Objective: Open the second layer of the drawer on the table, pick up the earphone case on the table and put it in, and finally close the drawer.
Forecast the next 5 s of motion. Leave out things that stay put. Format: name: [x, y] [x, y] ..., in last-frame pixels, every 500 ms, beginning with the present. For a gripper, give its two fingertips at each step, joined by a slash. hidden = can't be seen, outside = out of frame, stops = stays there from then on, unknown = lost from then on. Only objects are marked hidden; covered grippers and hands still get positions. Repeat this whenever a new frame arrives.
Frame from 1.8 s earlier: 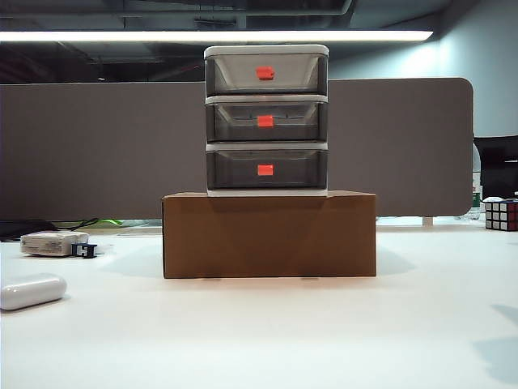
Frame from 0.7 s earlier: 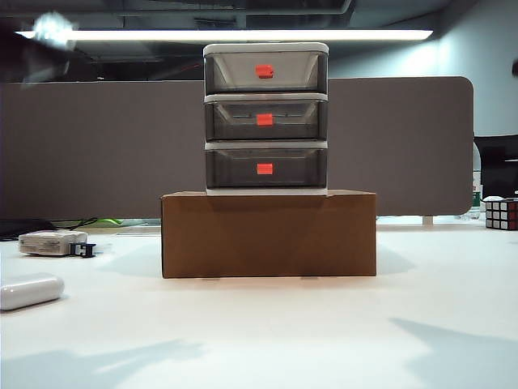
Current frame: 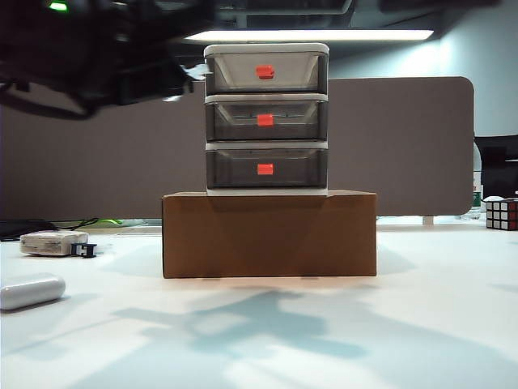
robot's left gripper: [188, 81]/[190, 81] [270, 124]/[273, 124] [278, 126]/[292, 124] [266, 131]/[279, 129] [253, 129]/[275, 127] [252, 129]/[276, 127] [261, 118]/[283, 116] [264, 120]/[275, 119] [263, 121]/[275, 120] [267, 121]/[271, 121] [268, 122]/[270, 122]
robot's right gripper: [384, 15]/[384, 15] [311, 19]/[311, 19] [311, 32]/[311, 32] [309, 36]/[309, 36] [308, 38]/[308, 38] [309, 41]/[309, 41] [309, 42]/[309, 42] [307, 50]/[307, 50] [292, 81]/[292, 81] [288, 82]/[288, 82] [296, 86]/[296, 86]

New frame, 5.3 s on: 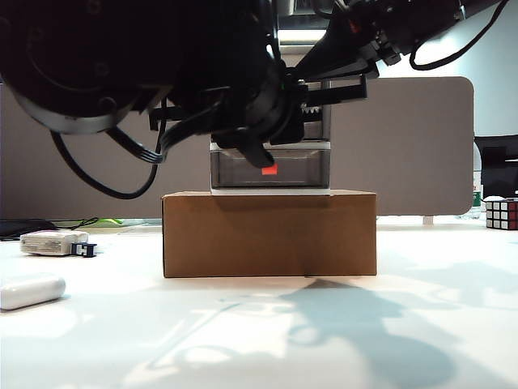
translucent second drawer with red handle: [271, 120] [277, 114] [281, 110] stops
robot's left gripper: [270, 121]/[272, 121] [279, 115]/[282, 115] [293, 105]/[296, 105] [175, 57]/[261, 47] outside outside/[4, 11] outside outside/[21, 217] outside/[29, 294] [8, 289]/[40, 301] [27, 291]/[53, 302]
robot's right gripper: [297, 87]/[297, 87] [299, 85]/[299, 85] [300, 86]/[300, 86] [298, 84]/[298, 84] [293, 79]/[293, 79] [290, 71]/[290, 71] [291, 76]/[291, 76] [291, 77]/[291, 77] [293, 82]/[293, 82] stops

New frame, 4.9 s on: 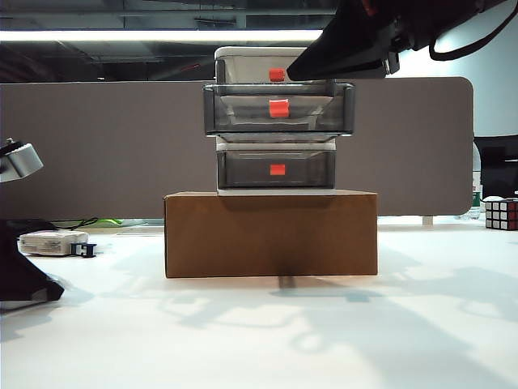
white earphone case: [31, 292] [31, 292] [31, 285] [82, 115] [252, 52] [271, 98] [281, 124] [281, 124] [278, 130] [275, 135] [275, 135]
translucent second drawer with red handle: [278, 110] [278, 110] [278, 110] [278, 110] [278, 110] [278, 110] [278, 110] [278, 110] [277, 119] [275, 124] [275, 124]
robot's left gripper: [25, 291]/[51, 302] [34, 294]/[56, 303] [45, 297]/[55, 300] [83, 134]/[94, 132] [260, 41]/[273, 36] [276, 75]/[299, 68] [247, 53]/[248, 51] [239, 116]/[240, 115] [251, 123]/[252, 123] [253, 112]/[254, 112] outside
robot's right gripper: [294, 85]/[294, 85] [294, 85]/[294, 85] [296, 87]/[296, 87] [296, 88]/[296, 88] [312, 44]/[312, 44] [346, 9]/[346, 9] [319, 12]/[319, 12] [274, 60]/[274, 60] [283, 76]/[283, 76] [285, 73]/[285, 73] outside

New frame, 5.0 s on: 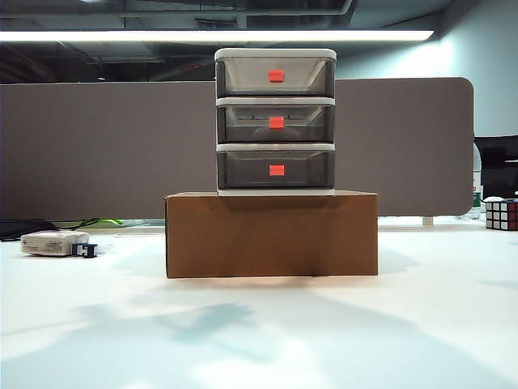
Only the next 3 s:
robot's right gripper: outside outside [489, 152]/[489, 152] outside outside outside outside

